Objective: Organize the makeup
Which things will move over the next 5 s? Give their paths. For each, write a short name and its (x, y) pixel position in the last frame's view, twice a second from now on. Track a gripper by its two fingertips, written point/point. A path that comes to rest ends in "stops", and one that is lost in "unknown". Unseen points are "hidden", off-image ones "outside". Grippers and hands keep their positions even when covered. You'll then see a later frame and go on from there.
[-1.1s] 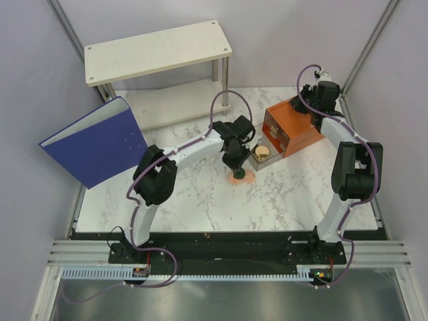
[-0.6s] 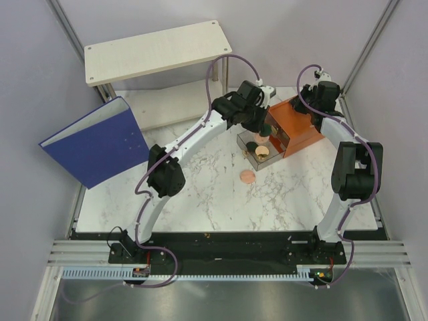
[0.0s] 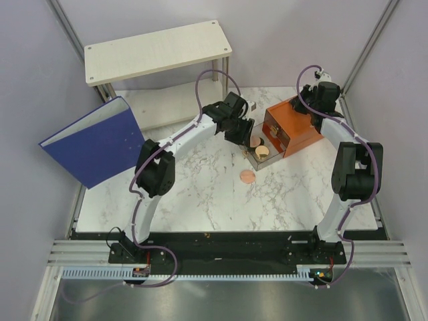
clear drawer with gold knob: (261, 146) (261, 146) (261, 146) (261, 146) (261, 146) (261, 146) (261, 146) (261, 146) (261, 146) (269, 143) (282, 137)
round gold-lidded jar: (262, 152) (262, 152) (262, 152) (262, 152) (262, 152) (262, 152) (262, 152) (262, 152) (262, 152) (270, 150) (282, 145)
round peach makeup puff: (247, 177) (248, 177) (248, 178) (246, 177) (238, 179) (251, 144) (255, 141) (252, 151) (253, 152) (261, 148) (275, 141)
left gripper: (245, 146)/(251, 138) (244, 169)/(249, 161) (248, 180)/(254, 173) (245, 178)/(250, 176) (236, 180)/(240, 179) (249, 148)/(253, 145) (258, 139)/(263, 134) (252, 144)/(256, 140) (241, 146)/(243, 144) (253, 145)/(254, 143) (268, 139)/(269, 137)

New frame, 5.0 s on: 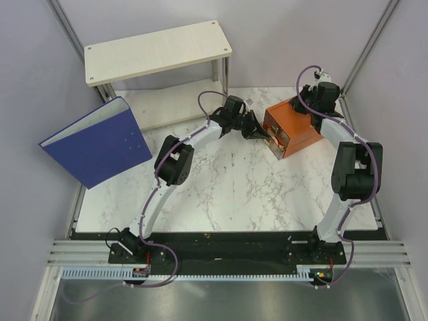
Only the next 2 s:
left gripper: (268, 138)/(270, 136) (271, 139)/(273, 137) (256, 131)/(259, 128) (235, 136)/(239, 134) (212, 147)/(219, 148)
right gripper: (292, 103)/(298, 110) (292, 103)/(298, 110) (289, 109)/(296, 116) (275, 122)/(294, 126) (245, 146)/(267, 148)

